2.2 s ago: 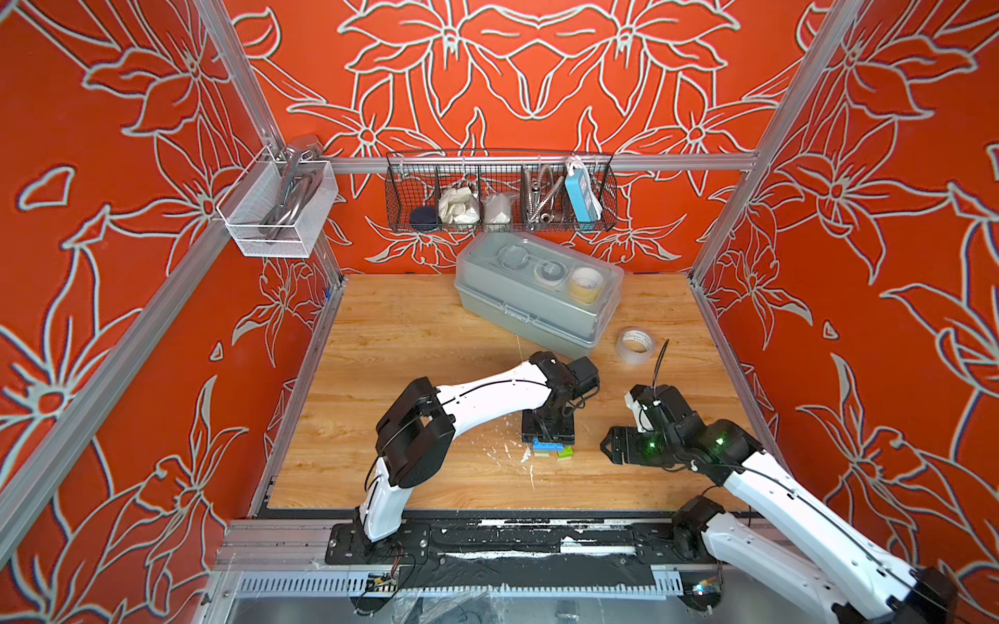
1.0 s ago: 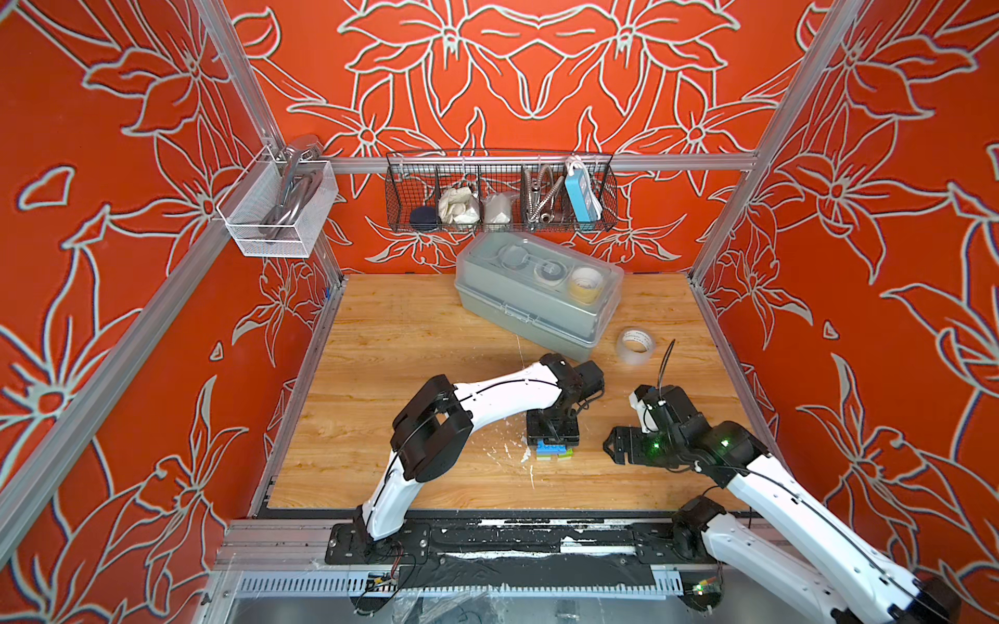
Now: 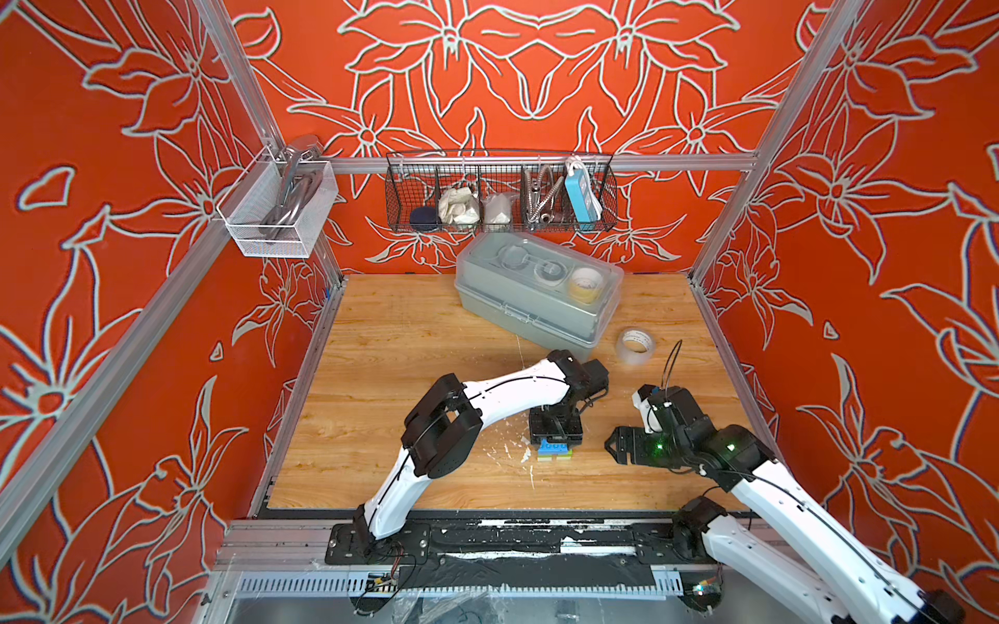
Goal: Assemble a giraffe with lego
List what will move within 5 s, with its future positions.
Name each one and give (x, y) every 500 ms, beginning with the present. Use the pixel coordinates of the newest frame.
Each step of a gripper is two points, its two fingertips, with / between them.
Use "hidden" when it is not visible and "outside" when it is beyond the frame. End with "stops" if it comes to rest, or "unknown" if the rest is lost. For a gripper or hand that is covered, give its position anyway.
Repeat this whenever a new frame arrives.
robot's left gripper: (540, 448)/(565, 448) (538, 446)/(564, 447) (537, 445)/(562, 446) (533, 444)/(566, 446) (532, 441)/(567, 444) (536, 437)/(571, 439) (539, 434)/(572, 435) (527, 436)/(558, 436) (528, 438)/(558, 437) (527, 434)/(558, 435) (502, 407)/(536, 404)
robot's right gripper: (606, 445)/(641, 448) (605, 444)/(639, 448) (605, 444)/(638, 448) (605, 444)/(638, 448) (605, 444)/(638, 448) (605, 444)/(639, 448) (605, 444)/(639, 448) (605, 444)/(638, 449) (606, 444)/(638, 449) (605, 445)/(638, 449) (598, 420)/(633, 423)

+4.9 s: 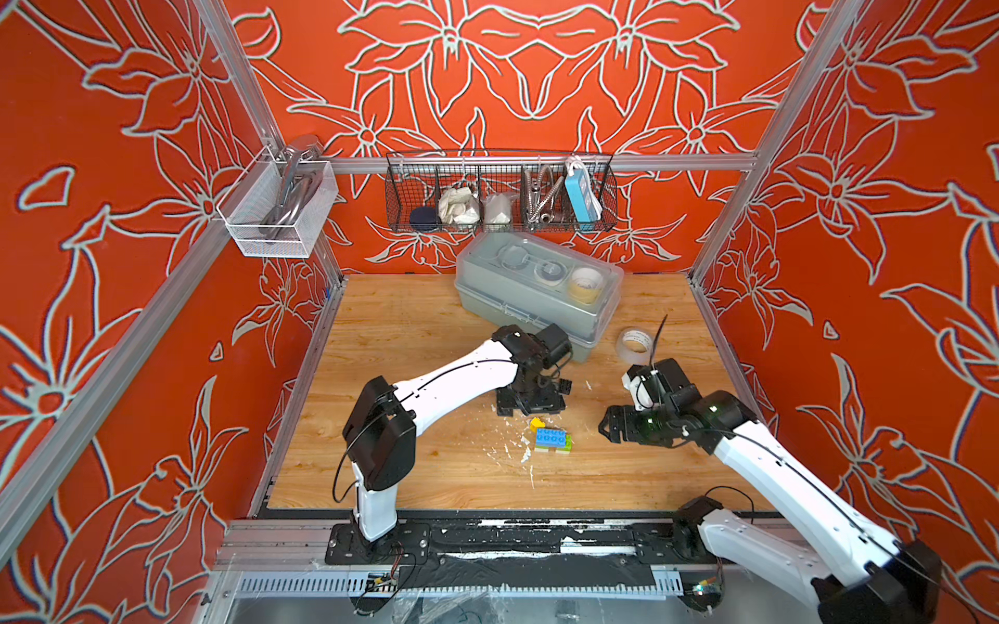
small yellow lego brick: (537, 423) (537, 423) (537, 423) (532, 424) hidden (520, 431) (516, 433) (509, 434) (503, 434) (495, 435) (487, 435)
robot's left gripper: (514, 414)/(549, 412) (509, 393)/(542, 390) (523, 402)/(554, 404) (512, 426)/(541, 429) (496, 439)/(526, 441) (504, 428)/(533, 430) (498, 429)/(525, 431) (494, 430)/(516, 431) (492, 430)/(509, 430) (489, 433)/(503, 433) (484, 435)/(495, 434)
robot's right gripper: (600, 429)/(634, 432) (591, 405)/(626, 407) stops

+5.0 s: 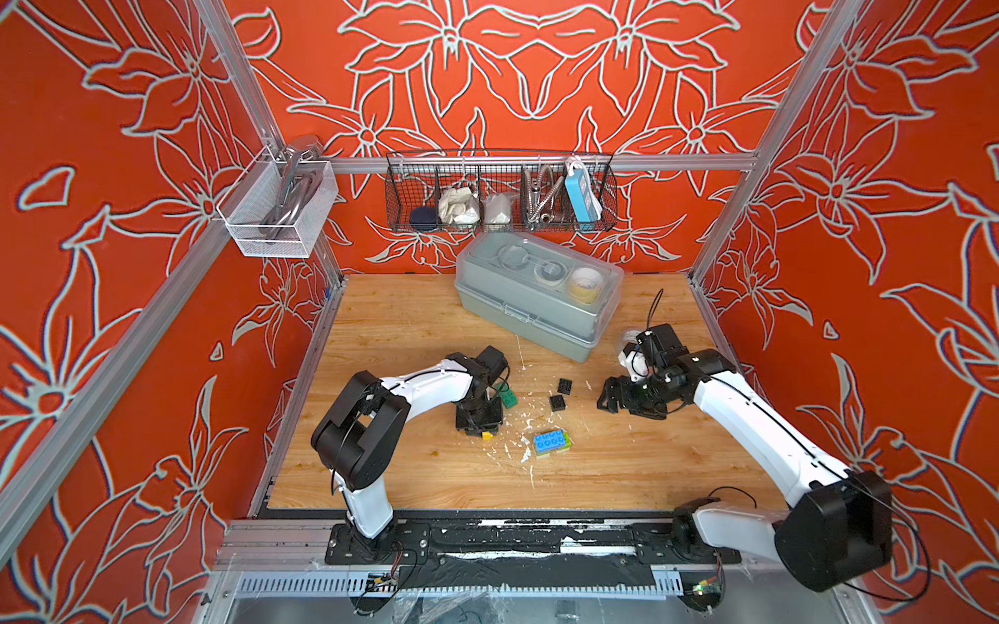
small yellow lego brick: (487, 435) (506, 430) (515, 430) (507, 430) (502, 430) (500, 431) (499, 433) (498, 434) hidden (530, 426) (543, 432)
robot's left gripper: (484, 435)/(495, 434) (496, 432)/(502, 430) (518, 431)/(522, 427) (504, 431)/(517, 425) (479, 427)/(504, 419) (488, 422)/(515, 419) (490, 429)/(507, 427) (492, 428)/(503, 427) (500, 417)/(512, 416) (525, 428)/(538, 425) (536, 429)/(548, 426)

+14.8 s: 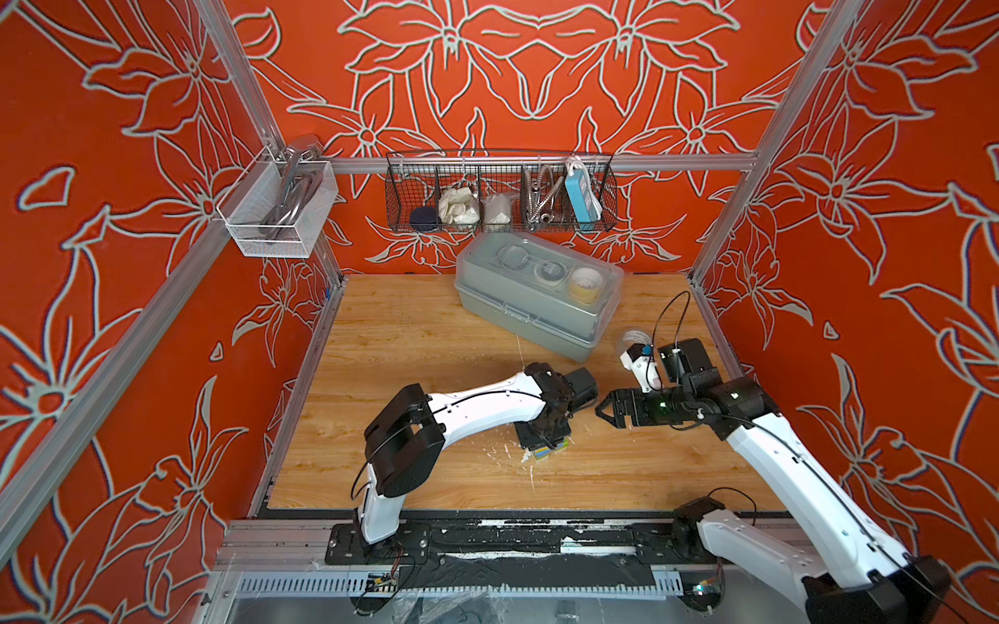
robot's left gripper: (535, 446)/(547, 443) (542, 452)/(554, 448) (523, 447)/(535, 444) (518, 439)/(530, 437) (510, 438)/(522, 436) (464, 456)/(475, 453) (460, 463)/(493, 454) (497, 415)/(526, 409) (542, 400)/(567, 397) (545, 406)/(568, 403) (547, 407)/(563, 405)

